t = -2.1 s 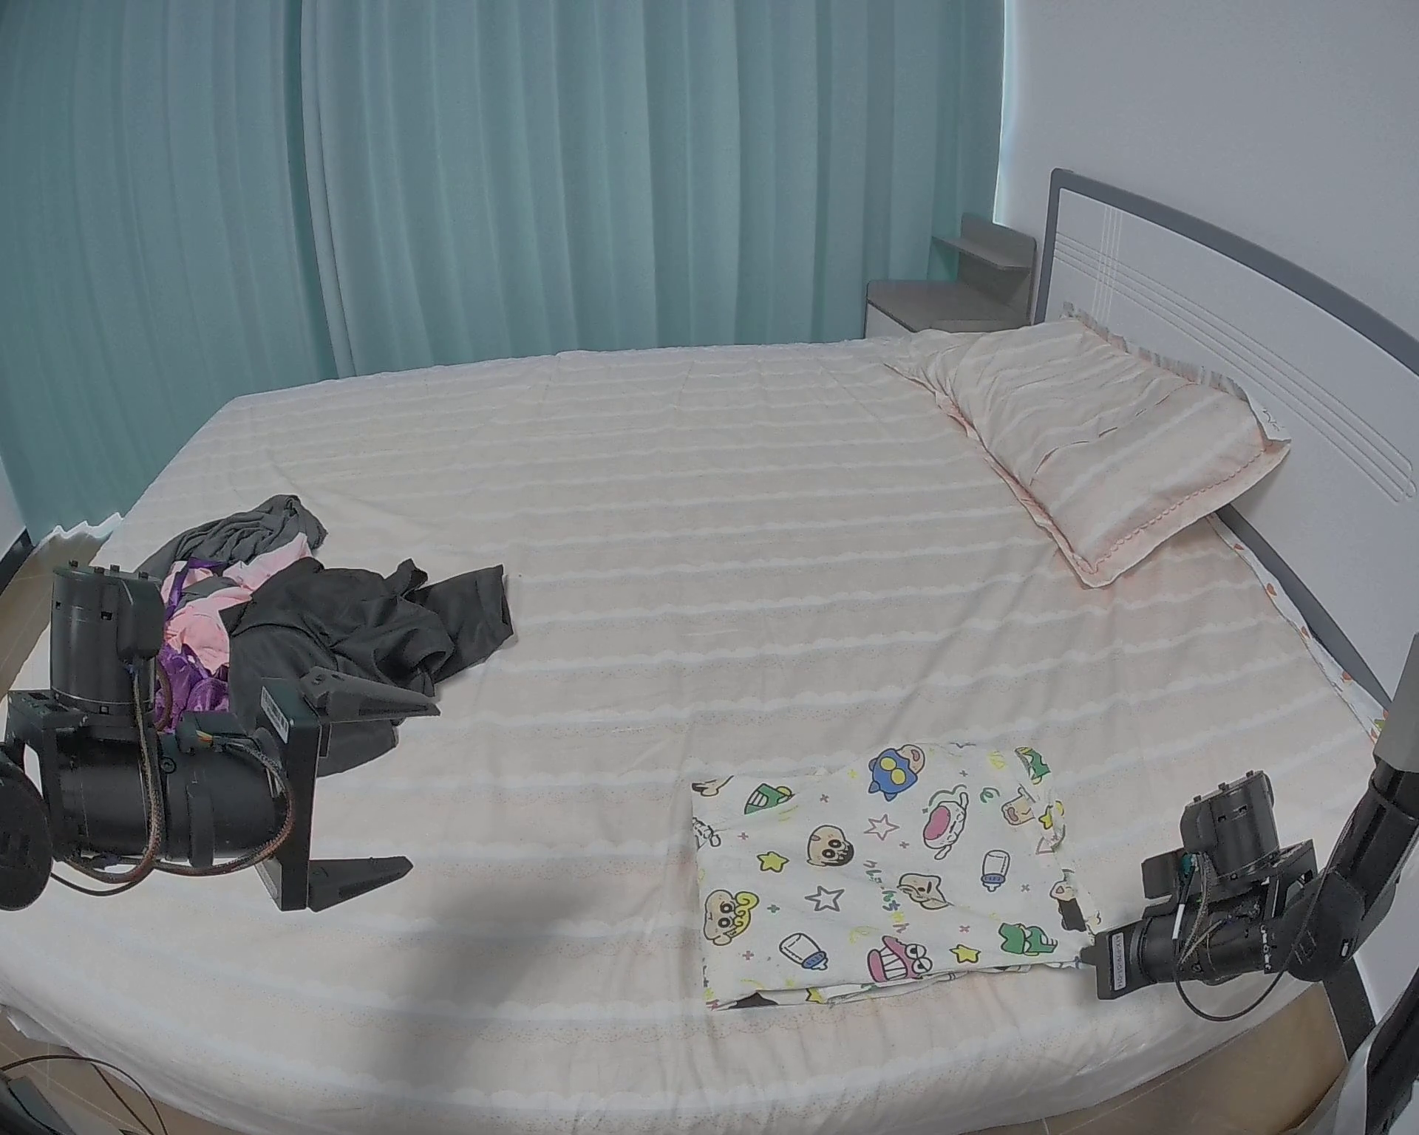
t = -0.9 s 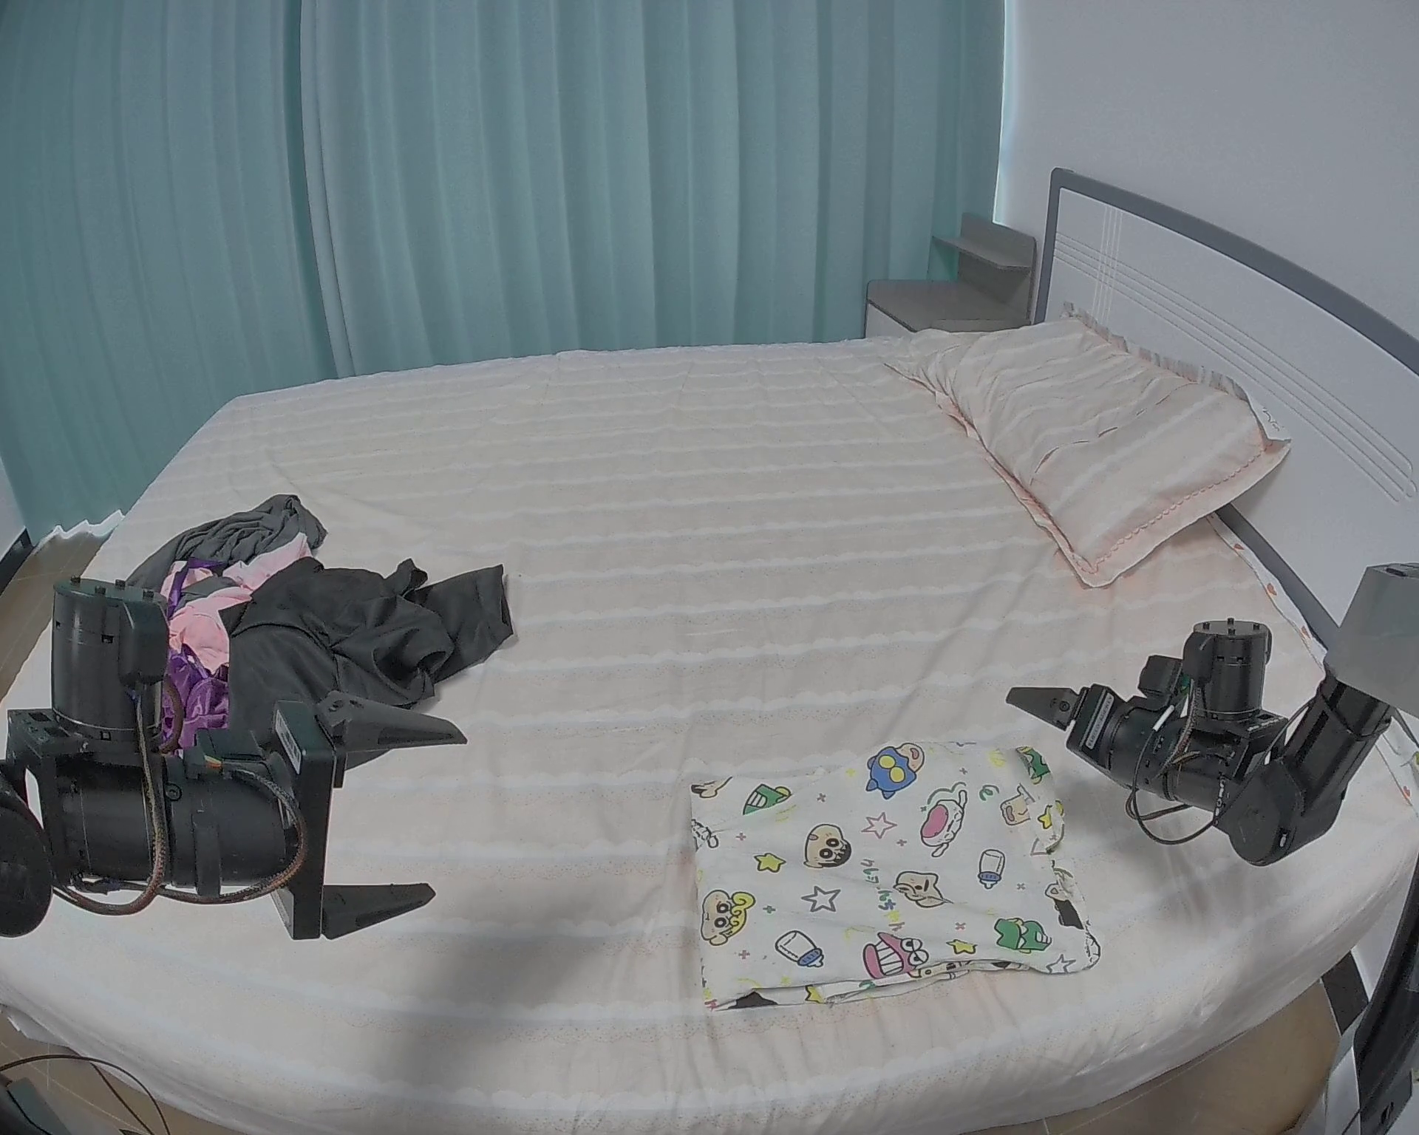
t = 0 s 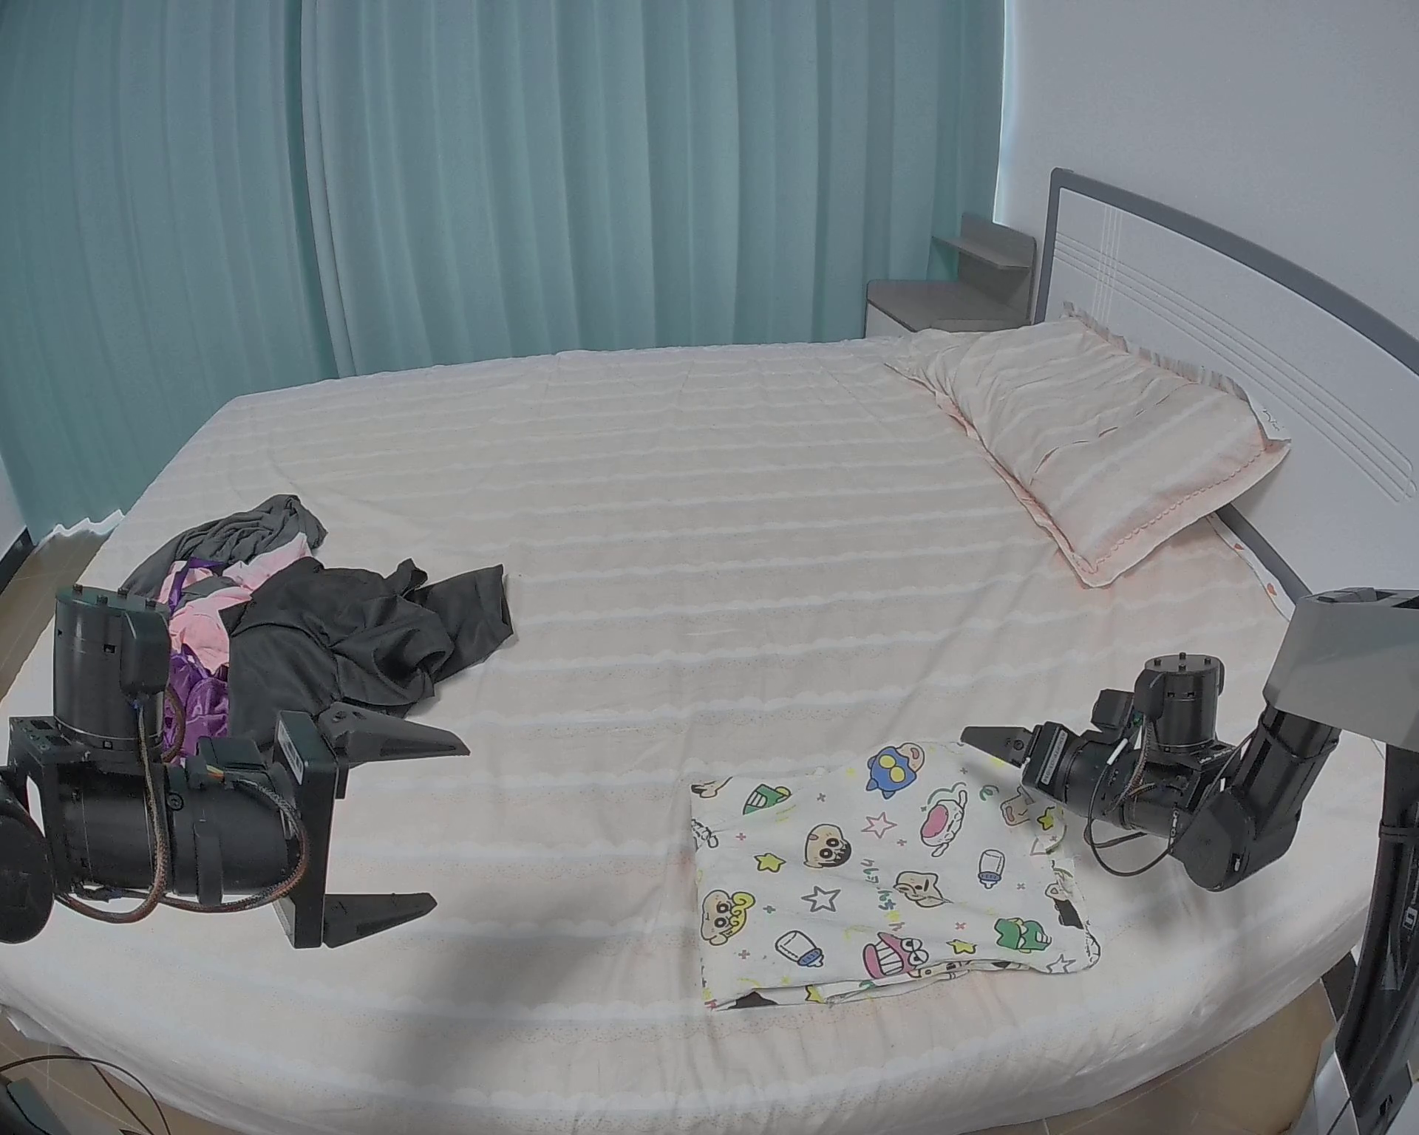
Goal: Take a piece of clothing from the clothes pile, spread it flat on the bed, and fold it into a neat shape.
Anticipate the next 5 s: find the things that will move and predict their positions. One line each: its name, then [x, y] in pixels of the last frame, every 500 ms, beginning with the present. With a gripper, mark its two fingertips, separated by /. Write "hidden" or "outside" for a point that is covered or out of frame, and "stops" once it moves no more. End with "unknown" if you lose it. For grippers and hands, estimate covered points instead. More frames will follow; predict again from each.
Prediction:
robot's right gripper: [966, 735]/[1025, 770] [954, 744]/[1012, 777] [1003, 762]/[1006, 764] [1031, 752]/[1034, 754] [977, 733]/[1029, 769] [966, 724]/[1017, 758] [973, 711]/[1027, 745] [952, 743]/[1008, 774] [962, 764]/[976, 776] [1010, 754]/[1012, 756] [1028, 757]/[1030, 759]

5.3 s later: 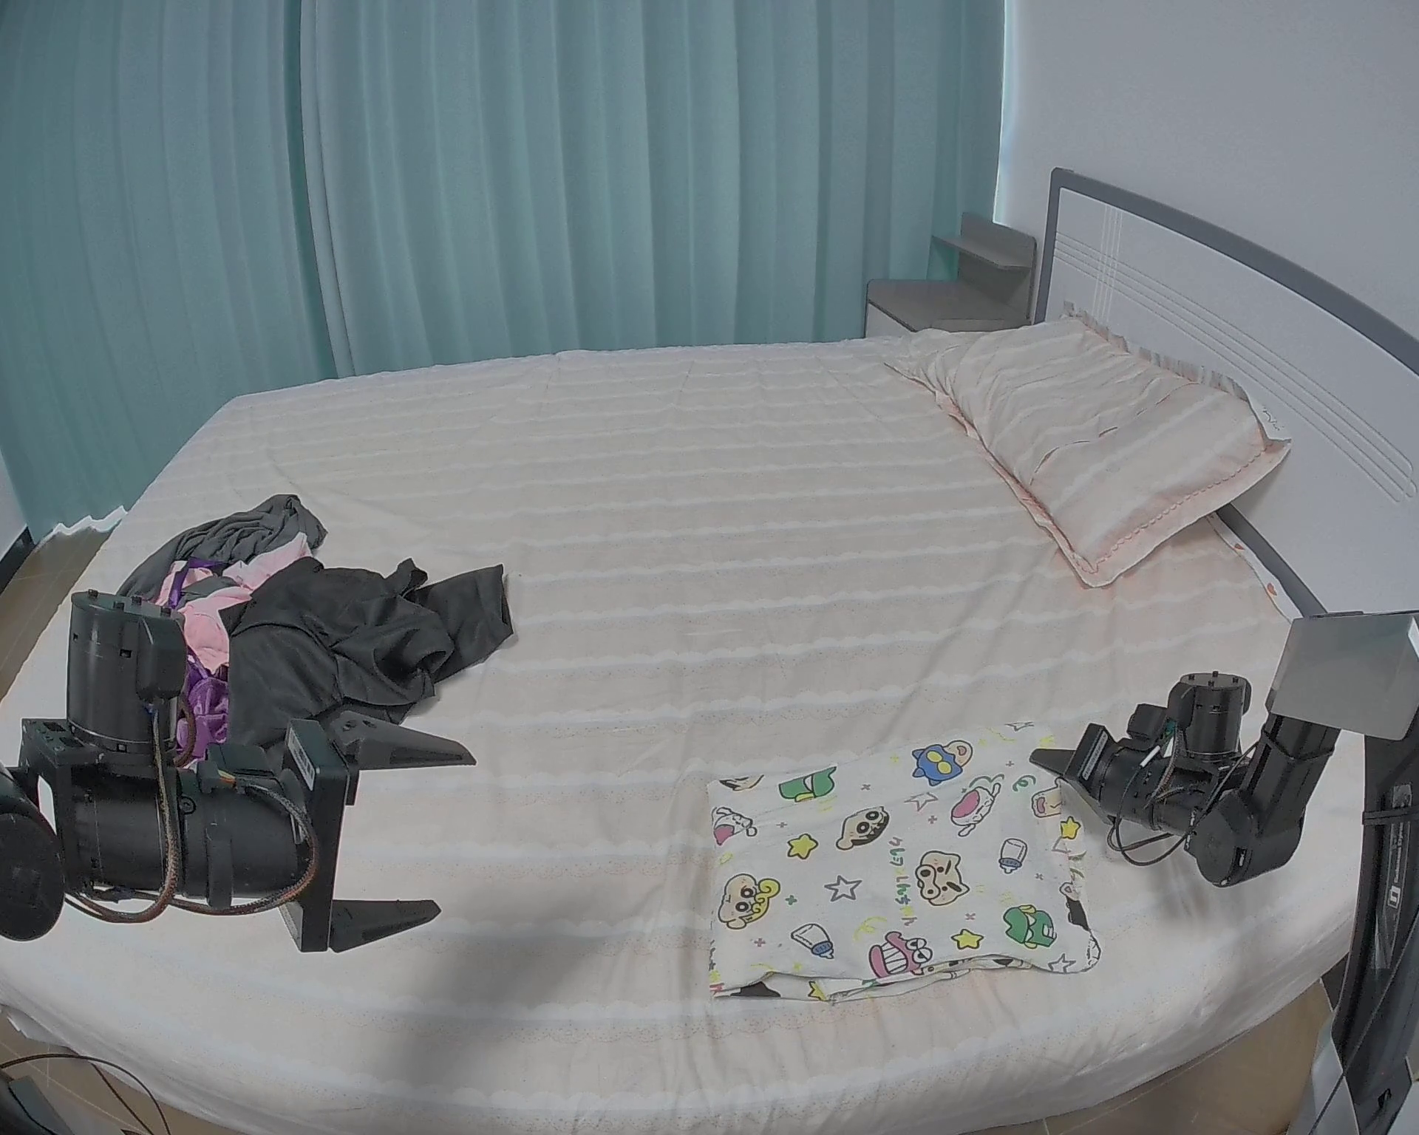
robot's right gripper: [1037, 755]/[1039, 757] [1033, 722]/[1072, 767] [1059, 758]/[1105, 809] [1032, 894]/[1087, 919] [1060, 926]/[1065, 928] [1082, 949]/[1085, 949] [1071, 935]/[1111, 942] [1056, 797]/[1107, 819] [1001, 758]/[1053, 783] [1033, 771]/[1035, 772] [1054, 754]/[1056, 755]

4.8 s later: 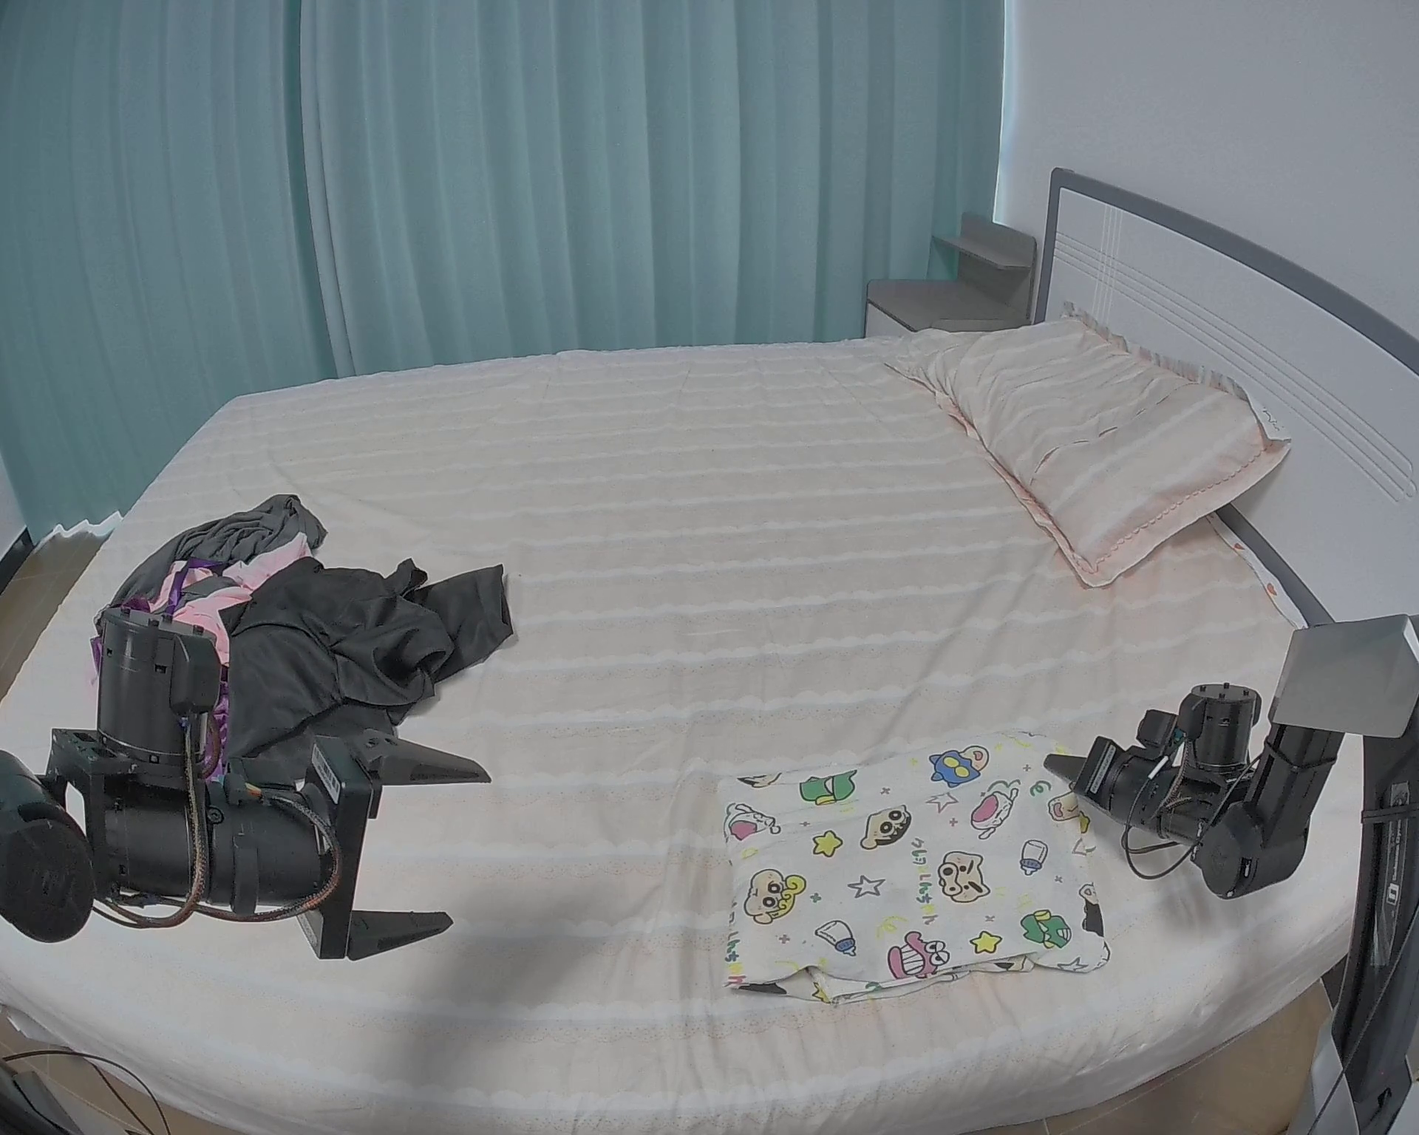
white cartoon-print garment: [914, 865] [914, 865] [914, 865] [914, 865] [890, 868] [853, 878] [844, 883] stops
robot's left gripper: [449, 915]/[484, 777] [449, 915]/[485, 778] [504, 925]/[565, 805] [625, 947]/[711, 852] [638, 958]/[723, 860] [690, 946]/[777, 851] [754, 933]/[844, 853] [738, 991]/[842, 929] [743, 1001]/[852, 939] [635, 888]/[725, 809] [633, 906]/[722, 843]
robot's right gripper: [1051, 759]/[1053, 761] [1049, 754]/[1060, 763] [1056, 705]/[1097, 749] [963, 784]/[1011, 814] [939, 809]/[990, 835] [927, 818]/[979, 843] [975, 770]/[1020, 805] [982, 767]/[1027, 802] [988, 768]/[1033, 805] [1000, 783]/[1049, 812] [1005, 829]/[1059, 846]

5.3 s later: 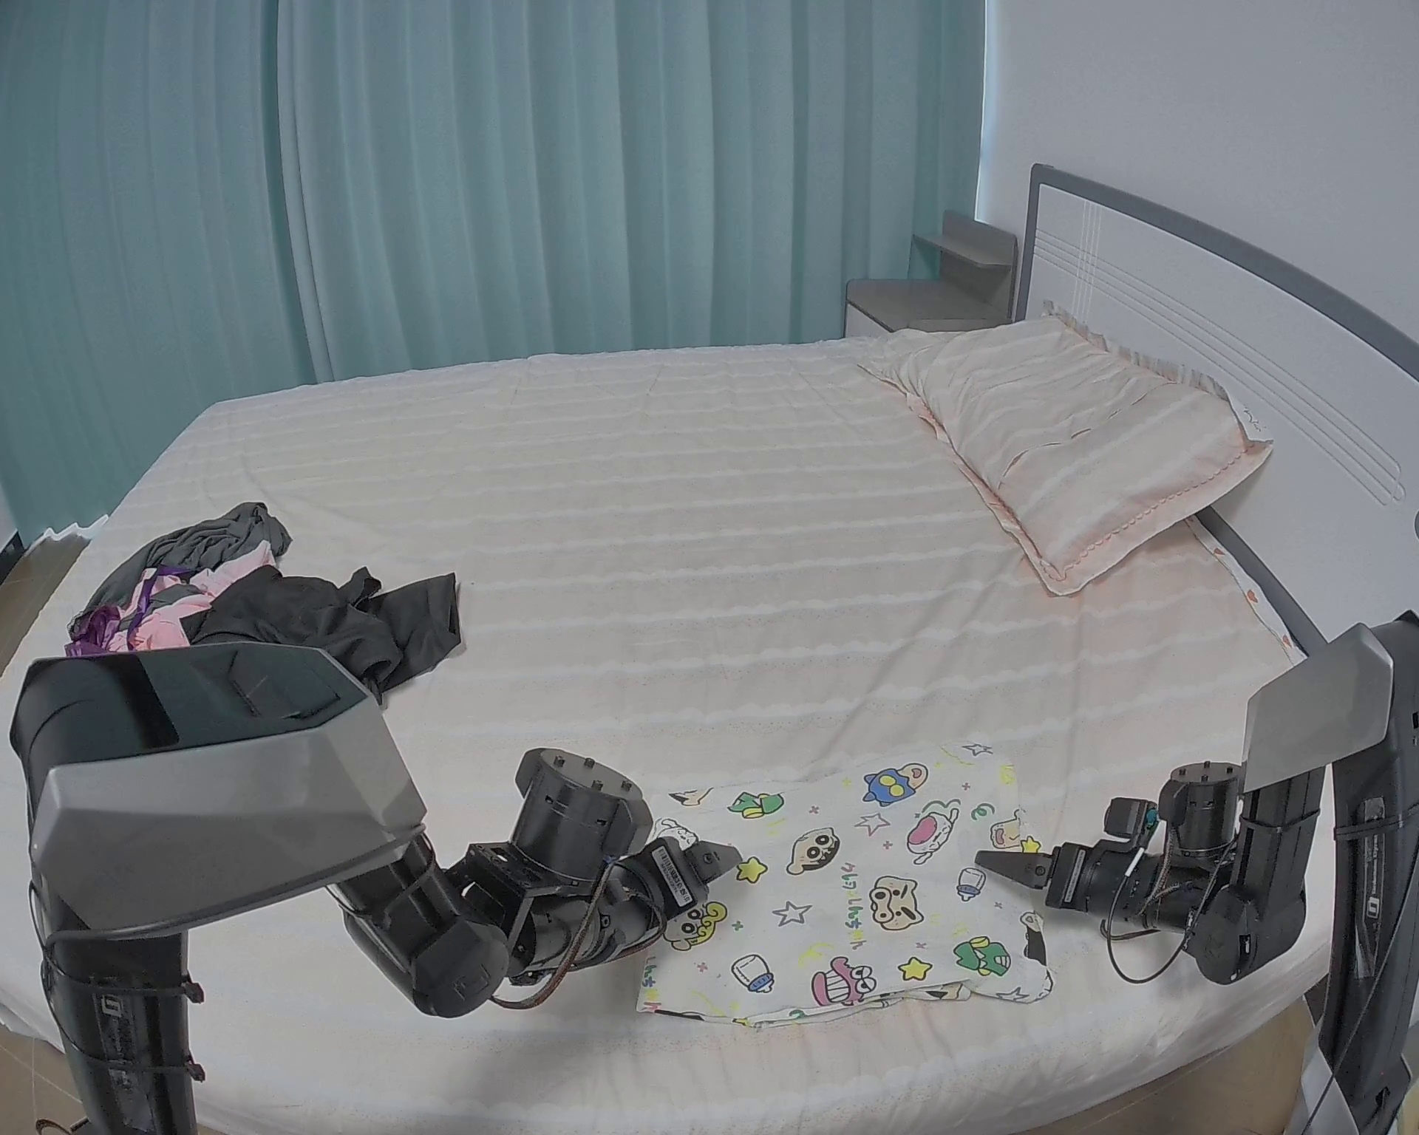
robot's left gripper: [639, 909]/[731, 856] [665, 900]/[757, 851] [699, 893]/[716, 884] [675, 889]/[688, 881] [663, 890]/[671, 885] [669, 900]/[677, 896] [669, 901]/[678, 896] [661, 901]/[669, 896] [659, 905]/[667, 900] stops
robot's right gripper: [980, 857]/[1033, 869] [938, 867]/[993, 874] [956, 879]/[959, 880] [959, 872]/[962, 872] [957, 871]/[961, 871] [958, 867]/[962, 867] [959, 865]/[962, 866] stops

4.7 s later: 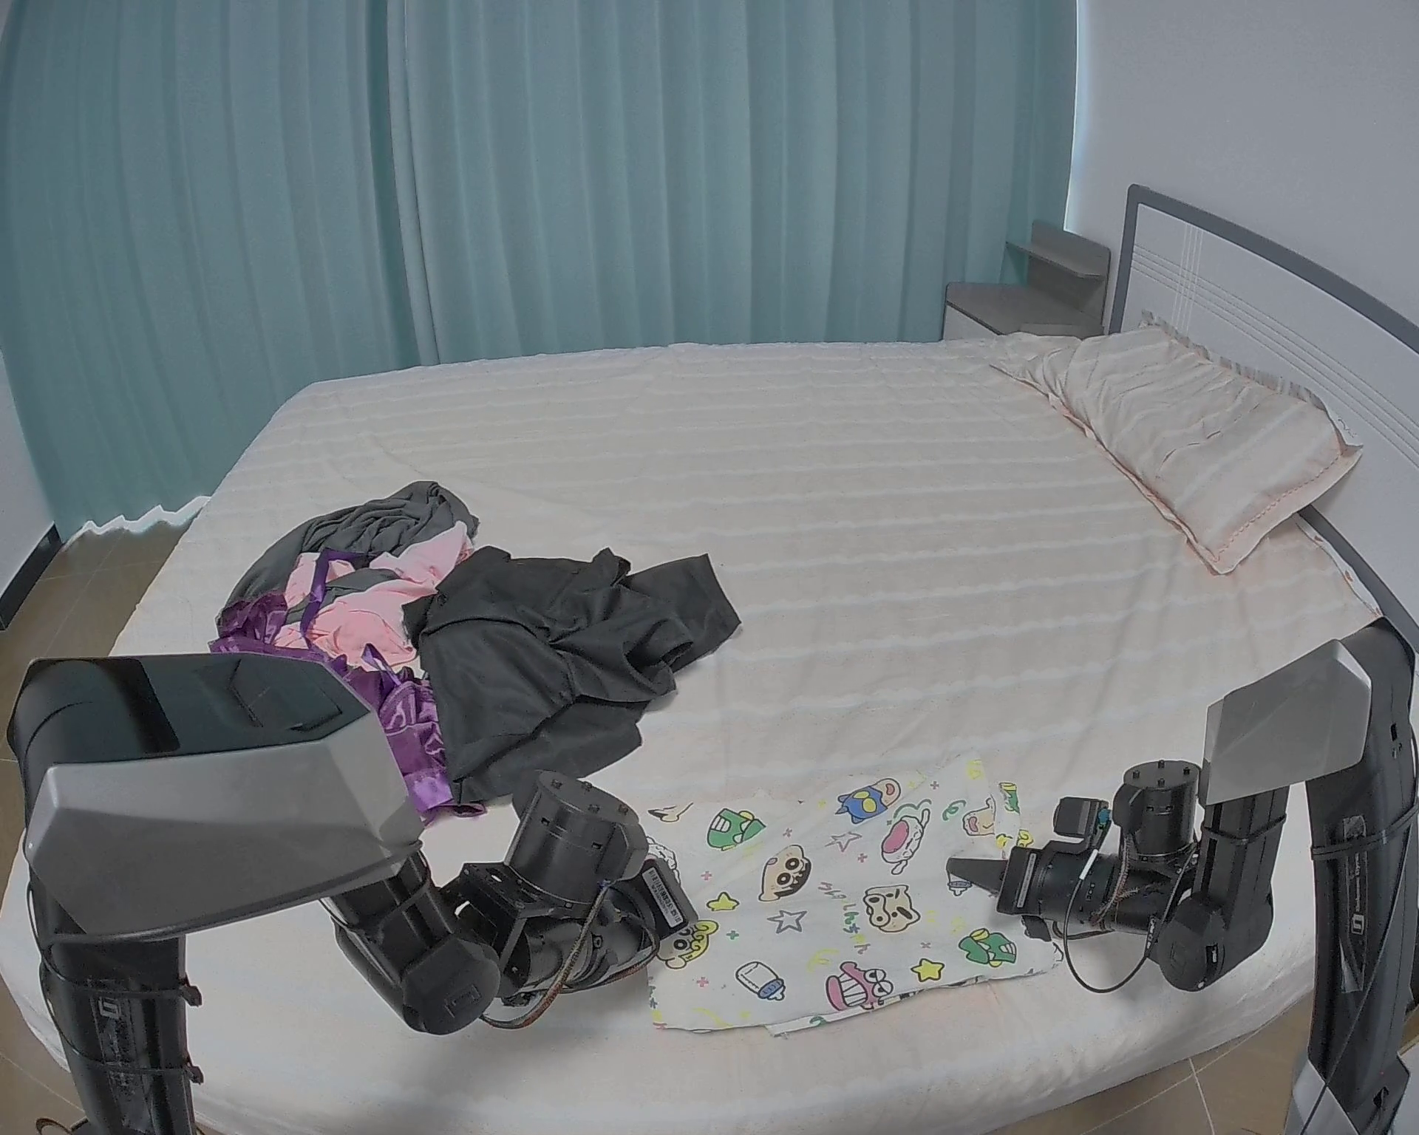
robot's left gripper: [658, 907]/[667, 902] [628, 930]/[695, 892] [621, 871]/[693, 799] [612, 868]/[677, 791] [612, 868]/[677, 791] [612, 870]/[677, 793] [612, 871]/[677, 794] [607, 866]/[670, 789] [600, 857]/[659, 777] stops
robot's right gripper: [961, 859]/[964, 859] [956, 858]/[995, 863] [1013, 891]/[1066, 889] [1011, 944]/[1060, 928] [1036, 948]/[1038, 947] [1054, 992]/[1056, 990] [1061, 982]/[1063, 980] [1058, 920]/[1109, 894] [983, 784]/[1040, 797] [945, 752]/[1007, 772] [929, 777]/[989, 794]

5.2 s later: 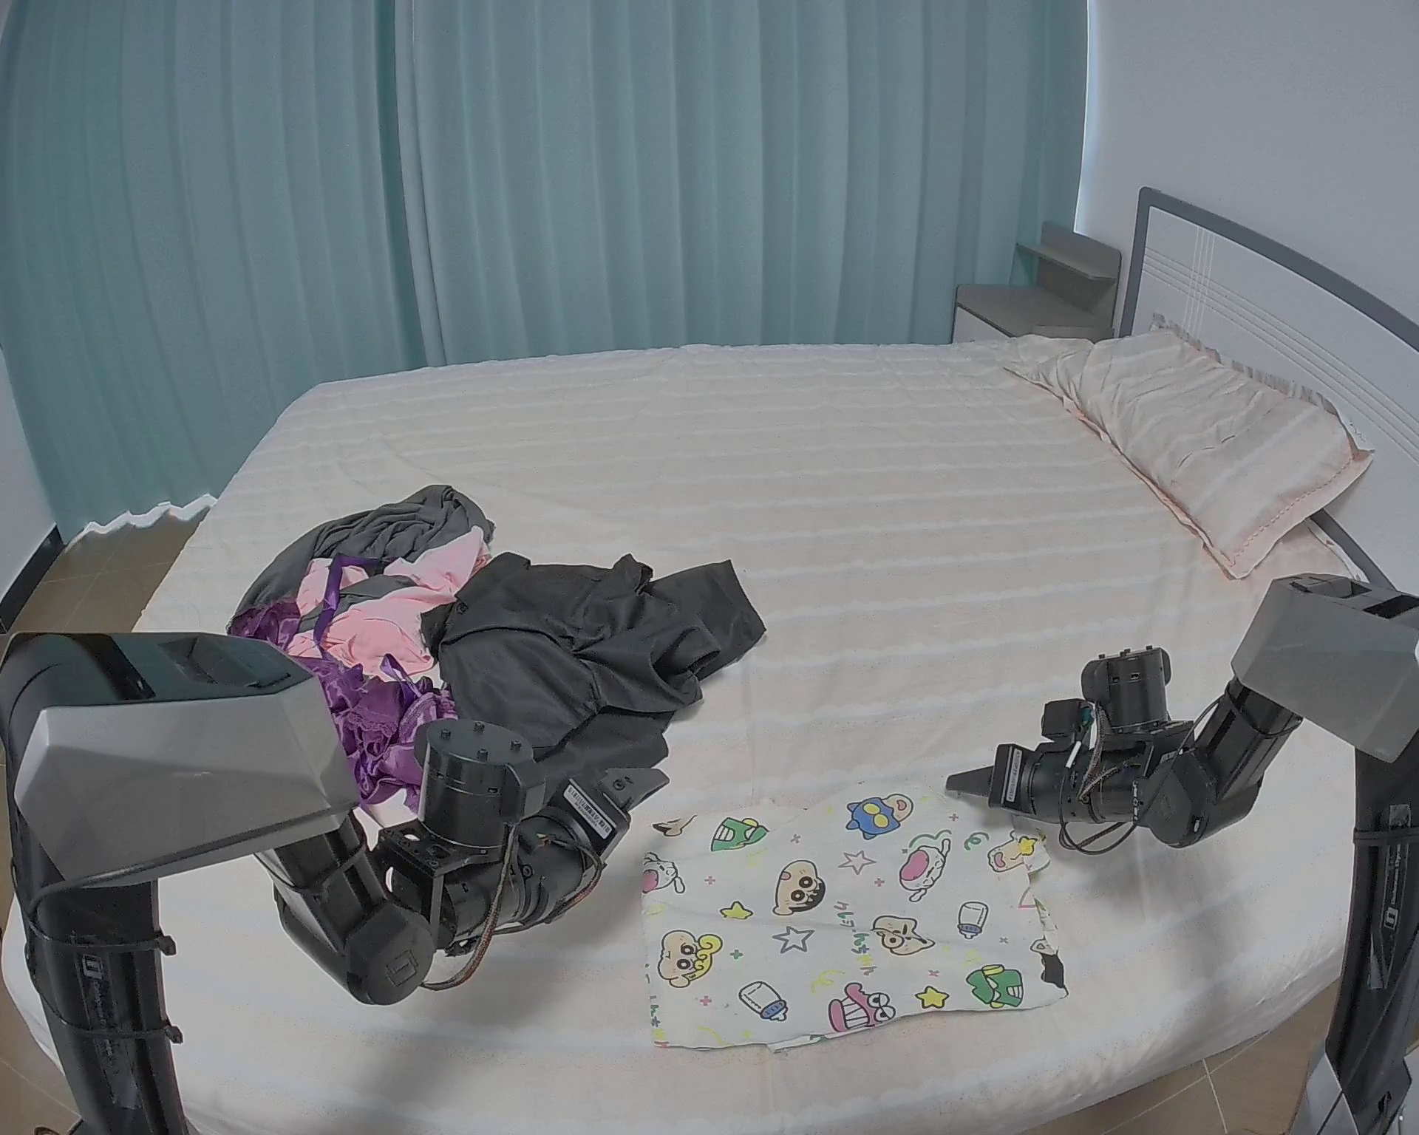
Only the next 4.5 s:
robot's left gripper: [601, 859]/[661, 779] [602, 858]/[661, 779] [605, 857]/[664, 777] [684, 872]/[754, 797] [695, 909]/[781, 852] [682, 909]/[772, 856] [527, 729]/[605, 647] [288, 659]/[357, 563] [55, 727]/[119, 671] outside/[28, 833]
robot's right gripper: [953, 782]/[971, 787] [989, 762]/[992, 763] [974, 749]/[1018, 765] [968, 724]/[1032, 759] [909, 777]/[977, 819] [915, 793]/[985, 834] [1014, 670]/[1081, 725] [1219, 680]/[1270, 722] [1338, 871]/[1383, 863] [1352, 940]/[1418, 911]

